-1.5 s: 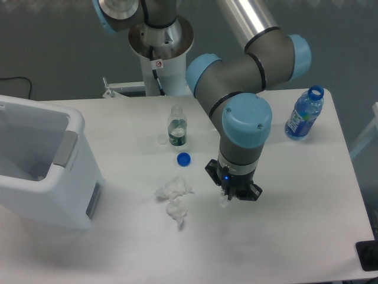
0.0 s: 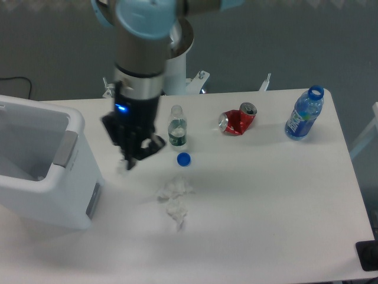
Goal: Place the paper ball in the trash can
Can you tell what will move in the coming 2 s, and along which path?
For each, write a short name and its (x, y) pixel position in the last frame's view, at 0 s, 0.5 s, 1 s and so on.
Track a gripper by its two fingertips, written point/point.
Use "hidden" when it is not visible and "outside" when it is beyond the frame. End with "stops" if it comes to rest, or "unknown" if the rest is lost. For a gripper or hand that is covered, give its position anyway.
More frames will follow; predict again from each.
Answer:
small white paper ball: (123, 165) (60, 149) hidden hidden hidden
black robot gripper: (125, 159)/(130, 169) (62, 141)/(69, 152) (55, 136)/(69, 150) (93, 142)/(118, 160) (126, 147)/(161, 169)

